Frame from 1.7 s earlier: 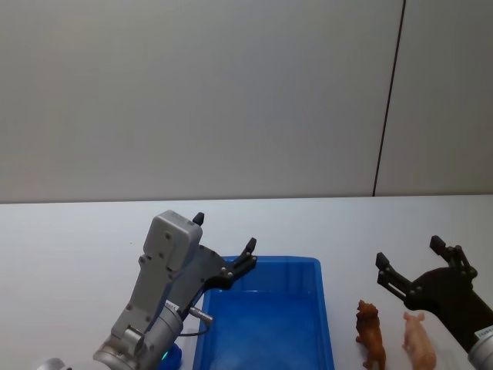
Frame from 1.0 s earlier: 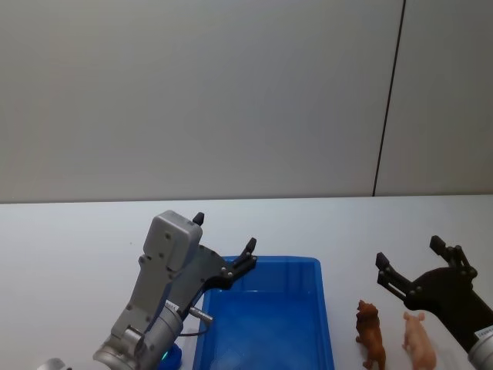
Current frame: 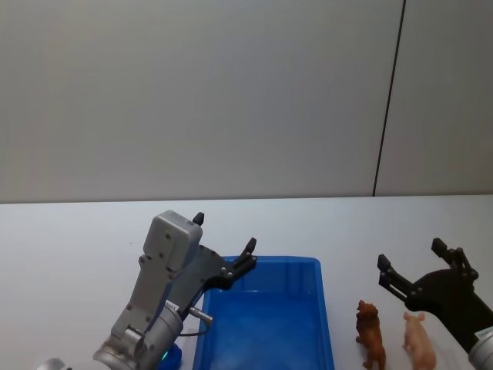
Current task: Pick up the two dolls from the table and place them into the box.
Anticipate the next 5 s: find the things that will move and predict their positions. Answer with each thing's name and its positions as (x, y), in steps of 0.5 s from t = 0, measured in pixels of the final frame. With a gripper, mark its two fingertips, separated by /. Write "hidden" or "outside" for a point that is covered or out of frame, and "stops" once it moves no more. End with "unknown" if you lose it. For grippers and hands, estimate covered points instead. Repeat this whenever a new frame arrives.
pink toy pig: (418, 342) (418, 342) (418, 342) (418, 342) (420, 340) (422, 327) (410, 303) (369, 287) (312, 306) (257, 353) (236, 368)
robot's right gripper: (381, 260)/(433, 244) (394, 280)/(446, 268) (396, 311)/(448, 300) (390, 336)/(440, 325) (400, 348)/(430, 342) (416, 336)/(436, 332) (401, 310)/(421, 304) (359, 294)/(378, 286) (305, 293)/(322, 283) (262, 306)/(294, 283) (270, 306)/(312, 280)

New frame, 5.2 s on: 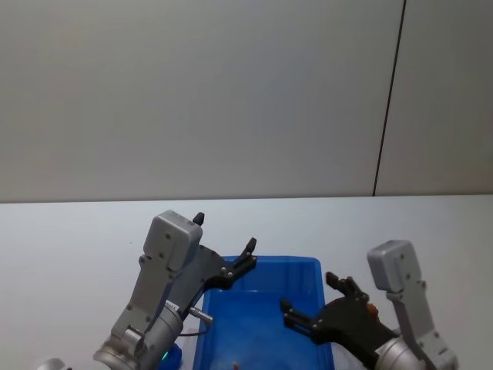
brown toy lion: (371, 335) (371, 335) (371, 335) (371, 335) (370, 332) (370, 312) (349, 289) (311, 283) (265, 339) stops
robot's right gripper: (284, 302)/(327, 278) (327, 306)/(375, 286) (350, 324)/(399, 307) (353, 342)/(397, 328) (364, 350)/(385, 344) (369, 337)/(383, 333) (353, 302)/(368, 297) (306, 293)/(320, 286) (270, 297)/(303, 281) (288, 288)/(333, 271) (323, 279)/(371, 266)

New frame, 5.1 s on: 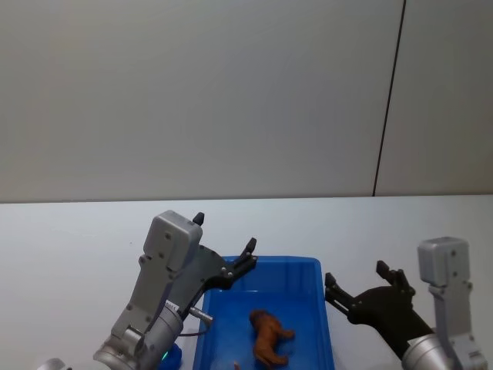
round blue toy: (165, 354) (165, 354) (165, 354) (165, 354) (165, 354) (165, 354) (165, 353) (165, 352) (164, 337) (172, 297) (208, 271)
robot's left gripper: (200, 217)/(249, 241) (197, 220)/(246, 244) (165, 240)/(213, 264) (145, 269)/(190, 294) (137, 297)/(178, 324) (131, 313)/(169, 342) (143, 325)/(171, 348) (158, 334)/(169, 344) (161, 326)/(168, 333) (167, 281)/(172, 286) (205, 256)/(208, 259)
robot's right gripper: (328, 278)/(377, 266) (342, 276)/(392, 265) (346, 275)/(397, 265) stops

